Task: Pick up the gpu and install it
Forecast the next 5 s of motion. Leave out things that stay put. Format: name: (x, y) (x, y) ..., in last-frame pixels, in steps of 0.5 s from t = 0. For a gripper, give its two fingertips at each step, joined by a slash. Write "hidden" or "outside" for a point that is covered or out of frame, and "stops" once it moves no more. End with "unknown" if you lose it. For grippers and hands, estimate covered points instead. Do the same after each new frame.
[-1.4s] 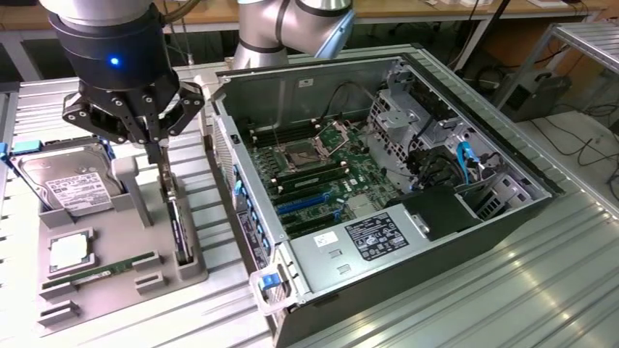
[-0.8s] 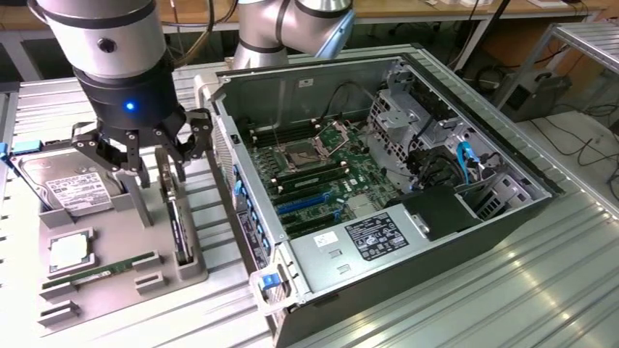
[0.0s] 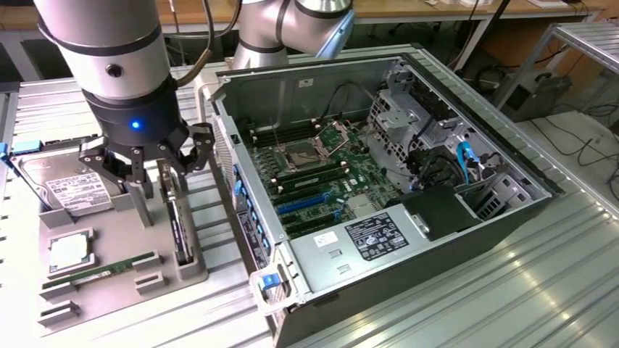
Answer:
gripper: (184, 189)/(153, 194) (185, 194)/(155, 199) (186, 199)/(157, 205) (187, 203)/(159, 209) (188, 207)/(160, 213) (189, 210)/(161, 216) (189, 211)/(161, 216) (189, 211)/(161, 217) (187, 211)/(160, 217) stops

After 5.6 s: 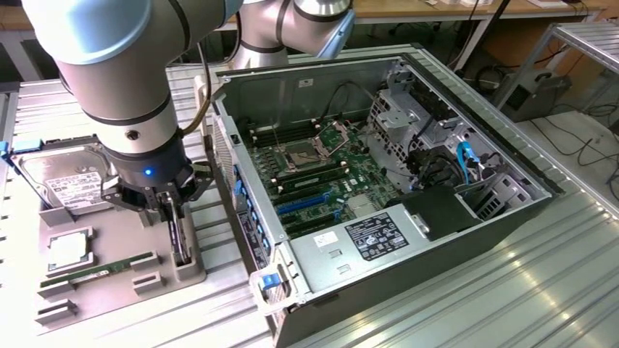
graphics card: (175, 219) (175, 219) (175, 219) (174, 217) (173, 214) (170, 207) (165, 195) (161, 183) (158, 173) (160, 156) (170, 142)
gripper: (180, 215)/(168, 217) (180, 214)/(168, 217) (179, 214)/(167, 218) (179, 214)/(167, 217) (177, 208)/(165, 212) (175, 200)/(163, 204) (172, 189)/(159, 193) (168, 177)/(155, 181) (166, 167)/(151, 171) (166, 151)/(150, 155) (176, 137)/(160, 140)

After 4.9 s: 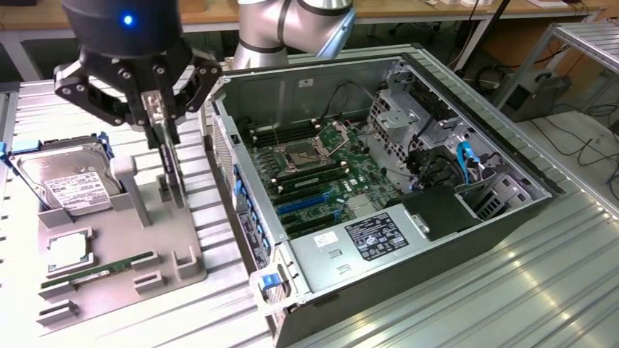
graphics card: (166, 145) (185, 134) (209, 129) (234, 123) (258, 119) (280, 118) (295, 118) (307, 117) (318, 117) (329, 116) (339, 116)
gripper: (173, 140)/(157, 143) (191, 124)/(175, 127) (213, 116)/(197, 119) (236, 112)/(220, 115) (259, 108)/(245, 111) (282, 107)/(269, 109) (304, 110)/(291, 112) (321, 111)/(310, 113) (335, 111)/(324, 113) (346, 112)/(336, 113) (346, 112)/(336, 113)

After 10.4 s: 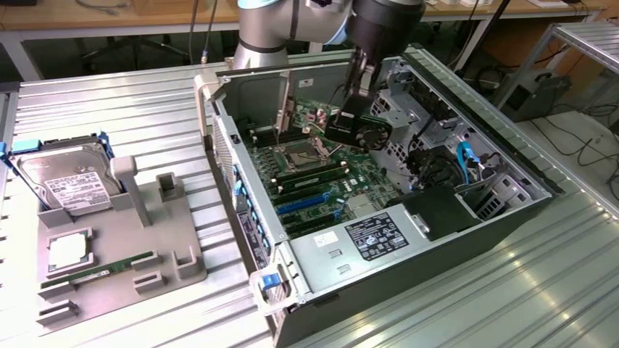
graphics card: (336, 125) (335, 126) (335, 129) (333, 132) (333, 136) (332, 141) (332, 146) (330, 152) (325, 159) (319, 163) (318, 165)
gripper: (344, 117)/(343, 125) (343, 119)/(344, 126) (343, 120)/(344, 128) (342, 122)/(344, 130) (341, 124)/(345, 132) (340, 127)/(345, 135) (340, 134)/(344, 142) (338, 141)/(343, 149) (334, 149)/(338, 157) (326, 154)/(331, 162) (325, 157)/(329, 166)

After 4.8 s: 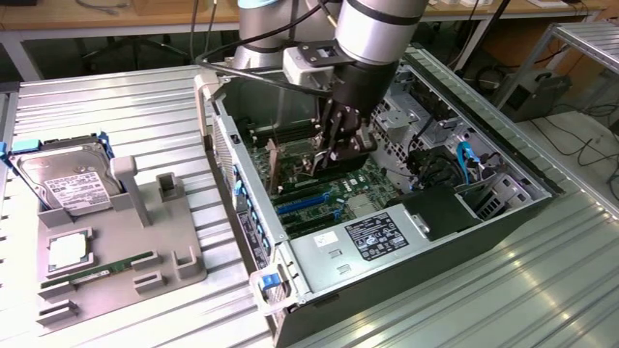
graphics card: (318, 164) (317, 166) (316, 171) (314, 174) (312, 179) (310, 183) (308, 186) (308, 188) stops
gripper: (325, 156)/(330, 165) (324, 159)/(329, 167) (323, 162)/(327, 170) (321, 164)/(326, 173) (319, 168)/(323, 176) (315, 173)/(319, 181) (313, 177)/(317, 185) stops

